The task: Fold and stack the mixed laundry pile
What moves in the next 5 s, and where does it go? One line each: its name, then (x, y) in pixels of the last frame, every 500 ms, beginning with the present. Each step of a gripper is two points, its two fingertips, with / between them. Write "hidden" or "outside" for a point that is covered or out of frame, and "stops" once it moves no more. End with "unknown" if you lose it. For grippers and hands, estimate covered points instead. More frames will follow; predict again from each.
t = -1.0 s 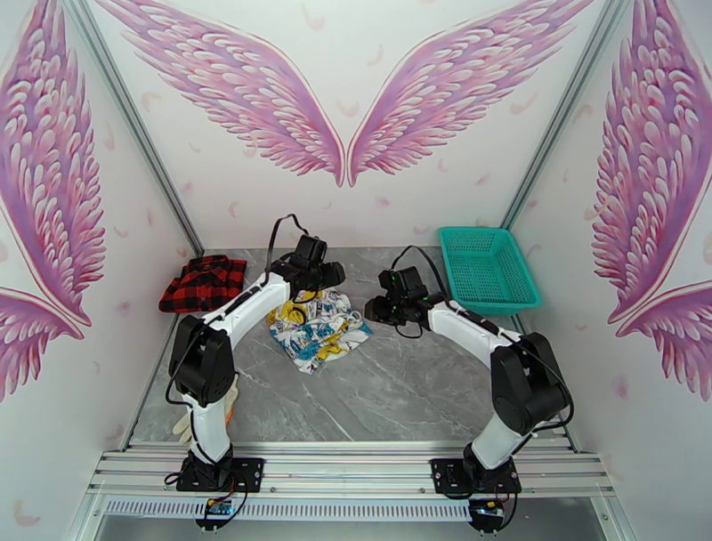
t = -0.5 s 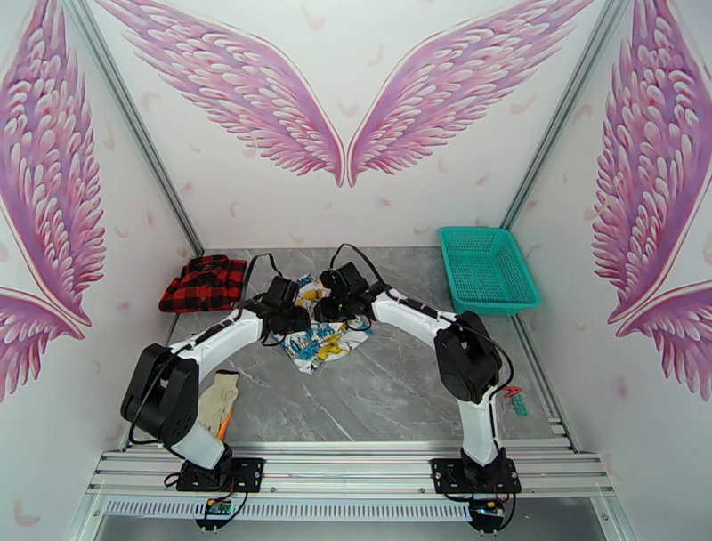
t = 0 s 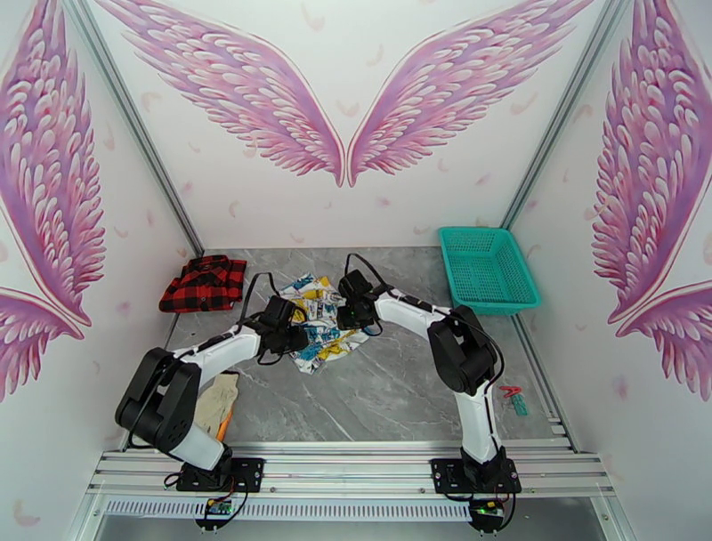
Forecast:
white, blue and yellow printed garment: (317, 323) (317, 323) (318, 323) (306, 315) (291, 306) (257, 295) (227, 288) (211, 287) (206, 289) stops
left gripper: (305, 345)/(304, 333) (295, 332)/(288, 322) (301, 322)/(296, 317) (293, 307)/(290, 303) (280, 291)/(279, 286) (253, 272)/(252, 268) (224, 263)/(222, 259) (199, 264)/(198, 258) (192, 269)/(190, 258) (198, 265)/(196, 253) (221, 273)/(218, 262)
right gripper: (340, 315)/(340, 327) (340, 317)/(341, 329) (343, 315)/(344, 328) (351, 305)/(352, 316) (361, 292)/(360, 303) (369, 288)/(368, 299) (372, 292)/(371, 303) (370, 291)/(369, 302) (368, 290)/(366, 301) (371, 294)/(370, 305) (378, 304)/(377, 315)

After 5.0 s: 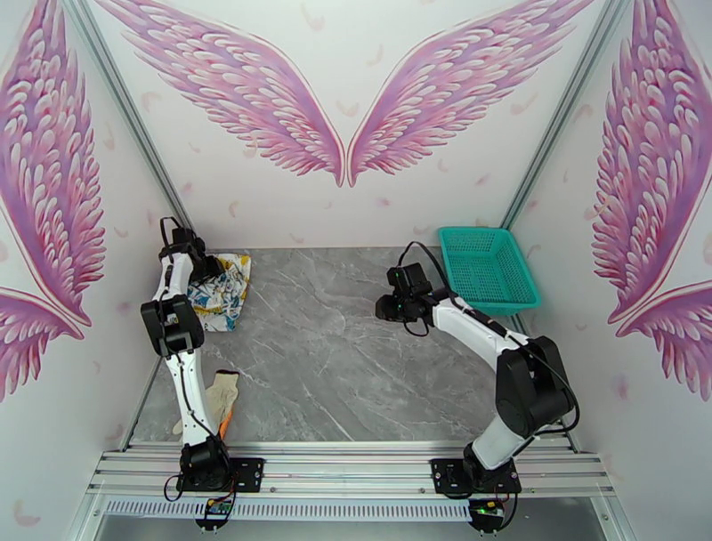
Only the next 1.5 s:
left gripper: (221, 273)/(218, 262) (233, 267)/(229, 255) (252, 308)/(251, 295) (264, 333)/(264, 319)
right gripper: (378, 304)/(377, 315) (411, 318)/(411, 332) (418, 319)/(418, 332) (423, 319)/(423, 333)

